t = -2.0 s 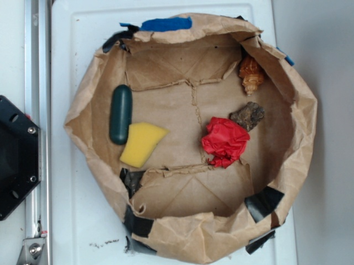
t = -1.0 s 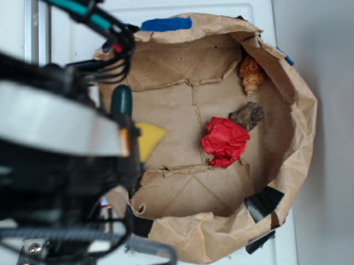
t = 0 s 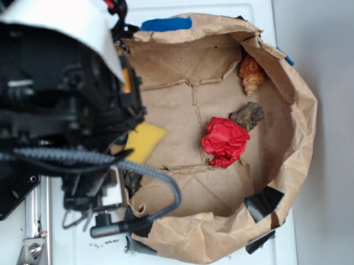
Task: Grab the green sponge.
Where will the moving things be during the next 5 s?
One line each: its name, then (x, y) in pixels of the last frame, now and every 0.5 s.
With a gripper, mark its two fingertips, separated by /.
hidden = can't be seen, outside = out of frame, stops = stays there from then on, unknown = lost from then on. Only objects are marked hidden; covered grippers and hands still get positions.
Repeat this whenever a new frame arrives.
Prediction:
black robot gripper: (110, 179)/(102, 88) (146, 178)/(145, 94) (164, 172)/(167, 94) (167, 167)/(173, 92) (161, 163)/(169, 89) (152, 156)/(161, 84) (141, 148)/(152, 77) (145, 163)/(148, 93) (154, 171)/(145, 104) (152, 166)/(146, 101) (152, 159)/(151, 95)

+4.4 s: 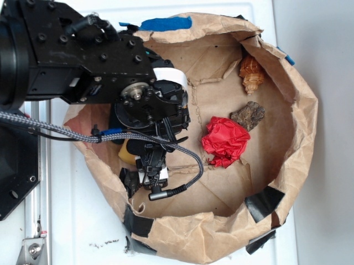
yellow sponge: (141, 142) (142, 143) (143, 143) (144, 144) (144, 144) hidden hidden (145, 146) (145, 146) (144, 148) (143, 149)
black robot gripper: (152, 168)/(145, 102) (152, 160)/(150, 96) (152, 153)/(155, 91) (145, 151)/(148, 89) (134, 153)/(134, 91) (138, 165)/(137, 102) (143, 167)/(141, 104) (148, 165)/(146, 102) (163, 166)/(156, 106) (161, 162)/(155, 114) (159, 159)/(155, 122)

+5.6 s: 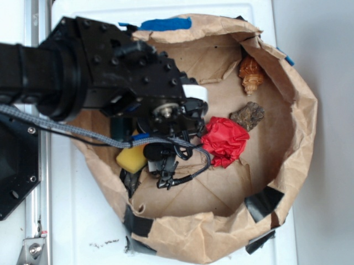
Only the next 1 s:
yellow sponge: (142, 151) (147, 152) (153, 143)
black robot gripper: (157, 155)/(154, 131) (164, 156)/(160, 132) (173, 151)/(169, 124)

